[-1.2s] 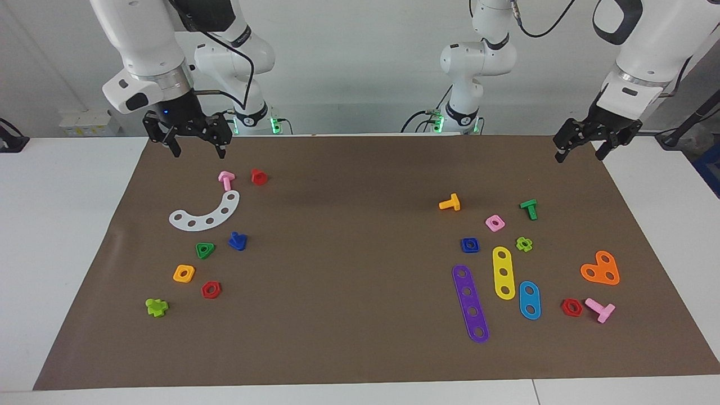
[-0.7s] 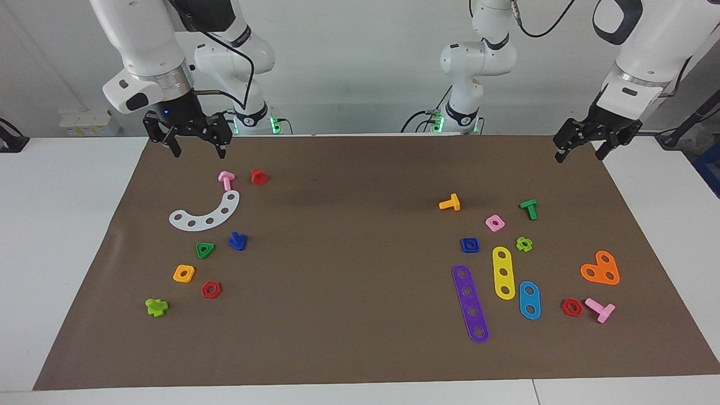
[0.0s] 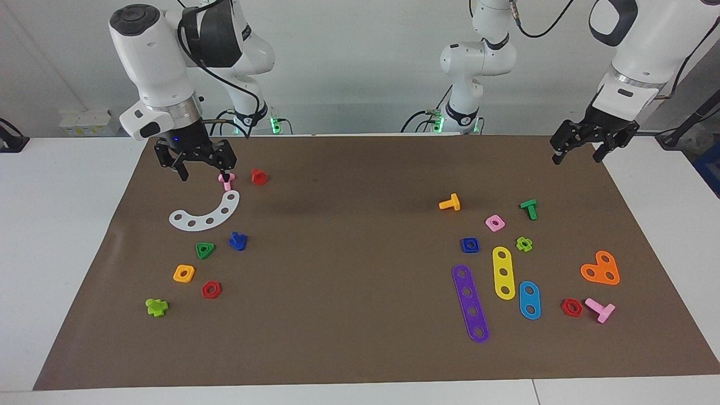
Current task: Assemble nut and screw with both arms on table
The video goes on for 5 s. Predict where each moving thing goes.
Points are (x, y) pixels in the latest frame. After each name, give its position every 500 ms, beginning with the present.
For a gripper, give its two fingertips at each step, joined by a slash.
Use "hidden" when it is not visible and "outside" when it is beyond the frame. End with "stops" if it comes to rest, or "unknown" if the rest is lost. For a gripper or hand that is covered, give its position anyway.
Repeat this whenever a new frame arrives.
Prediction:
blue plastic screw: (237, 241) (237, 241) (237, 241) (237, 241) (237, 241) (257, 237) (302, 229) (338, 224) (353, 224) stops
blue square nut: (470, 245) (470, 245) (470, 245) (470, 245) (471, 245) (474, 246) (480, 249) (473, 253) (449, 249) (418, 240) (381, 227)
robot's left gripper: (559, 161)/(597, 159) (504, 207)/(539, 206) (468, 240)/(499, 239) (457, 248)/(482, 248) (463, 248)/(478, 248) (466, 250)/(481, 250) (471, 251)/(487, 251) (469, 256)/(484, 254) (438, 251)/(454, 249) (412, 244)/(427, 242) (371, 228)/(387, 227)
robot's right gripper: (187, 178)/(226, 179) (198, 202)/(234, 203) (209, 232)/(242, 233) (213, 239)/(244, 239) (224, 240)/(242, 240) (243, 238)/(249, 238) (297, 227)/(303, 227) (334, 220)/(340, 221) (350, 222)/(356, 222) (343, 218)/(365, 221) (312, 197)/(344, 200)

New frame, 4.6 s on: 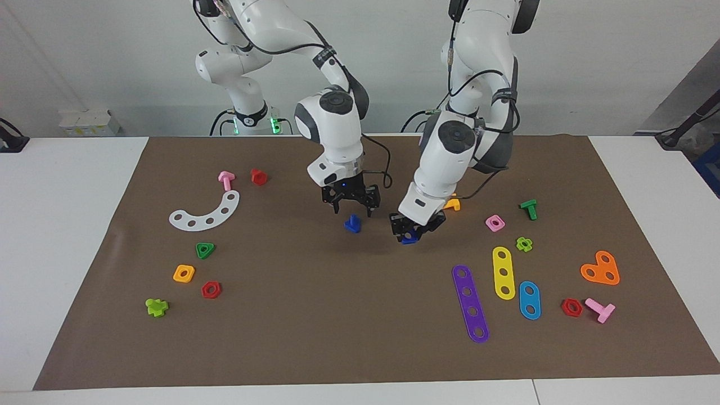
blue square nut: (408, 237) (372, 224) (356, 217) stops
robot's left gripper: (400, 240)/(416, 238) (361, 225)/(377, 224) (348, 220)/(363, 220) (346, 216)/(360, 216) (344, 218)/(365, 218) (379, 237)/(409, 231) (479, 228)/(508, 218) (535, 200)/(564, 193) (561, 158)/(594, 151) (565, 138)/(601, 131) (563, 150)/(601, 144)
robot's right gripper: (339, 212)/(368, 216) (289, 195)/(323, 198) (222, 191)/(259, 193) (190, 184)/(231, 181) (176, 177)/(219, 175) (175, 174)/(218, 172) (177, 172)/(219, 170) stops

